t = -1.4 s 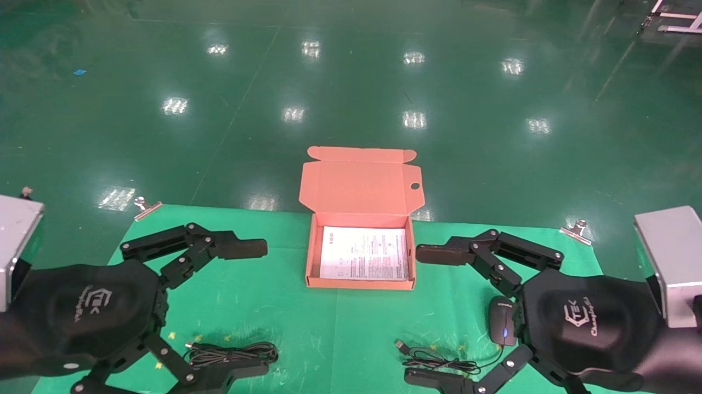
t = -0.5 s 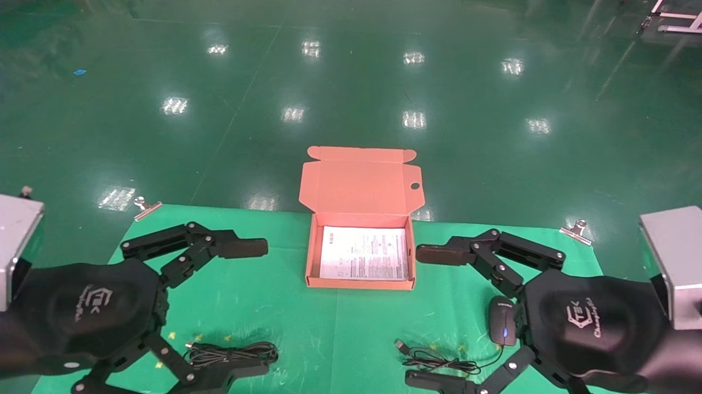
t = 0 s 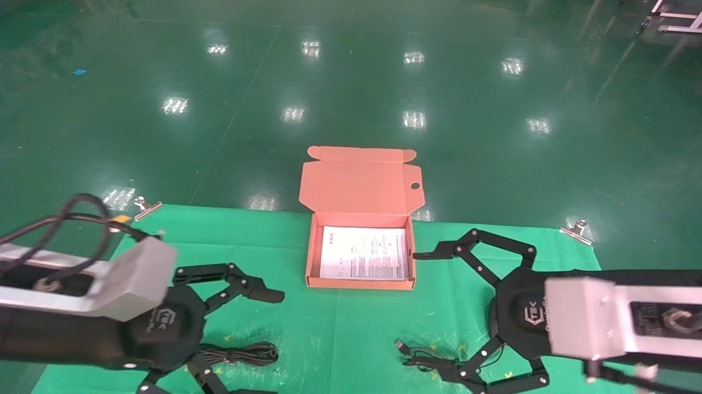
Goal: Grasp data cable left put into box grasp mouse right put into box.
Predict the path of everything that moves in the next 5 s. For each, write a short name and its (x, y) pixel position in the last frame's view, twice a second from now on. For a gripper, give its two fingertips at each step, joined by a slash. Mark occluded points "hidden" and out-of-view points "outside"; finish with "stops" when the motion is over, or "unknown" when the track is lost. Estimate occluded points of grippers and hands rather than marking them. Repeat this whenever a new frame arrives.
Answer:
coiled black data cable: (231, 353) (231, 353) (231, 353) (231, 353) (231, 353) (231, 353) (230, 350) (227, 345) (225, 339) (225, 209) (246, 104)
black wired mouse: (501, 322) (501, 322) (501, 322) (501, 322) (501, 322) (501, 322) (501, 320) (499, 317) (498, 314) (462, 205) (376, 148)
robot's left gripper: (269, 389)/(277, 308) outside/(245, 339) (202, 387)/(221, 335) (218, 383)/(229, 335) (225, 381)/(231, 336) (221, 375)/(224, 333) (224, 372)/(227, 338) (228, 365)/(229, 348) (219, 336)/(220, 330) (219, 222)/(219, 218) (233, 124)/(232, 119)
robot's right gripper: (425, 355)/(423, 276) (451, 353)/(431, 298) (463, 358)/(438, 315) (451, 373)/(433, 328) (453, 379)/(438, 335) (460, 376)/(445, 334) (457, 373)/(445, 337) (452, 365)/(445, 346) (467, 321)/(466, 315) (450, 168)/(451, 165) (380, 85)/(381, 82)

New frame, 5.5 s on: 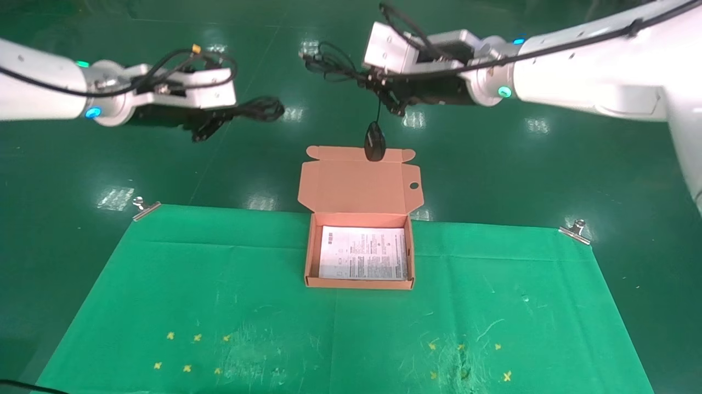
coiled black data cable: (240, 111) (206, 138) (173, 165) (160, 177) (160, 177) (231, 192) (295, 199) (339, 217) (357, 234) (360, 240) (360, 251)
black wired mouse: (374, 141) (361, 189) (348, 236) (337, 262) (336, 266) (344, 267) stops
robot's left gripper: (225, 116)/(225, 111) (200, 151)/(199, 146) (154, 180)/(153, 175) (141, 186)/(140, 181) (148, 189)/(147, 184) (217, 199)/(216, 195) (291, 200)/(291, 196) (330, 220)/(330, 216) (349, 236)/(349, 231) (335, 228)/(335, 219) (302, 172)/(298, 146)
robot's right gripper: (362, 86)/(363, 82) (343, 140)/(343, 137) (324, 188)/(324, 185) (333, 220)/(334, 217) (361, 231)/(362, 229) (385, 230)/(388, 223) (442, 208)/(453, 187) (473, 203)/(491, 169) (476, 205)/(495, 167) (475, 200)/(495, 161) (474, 167)/(495, 124)

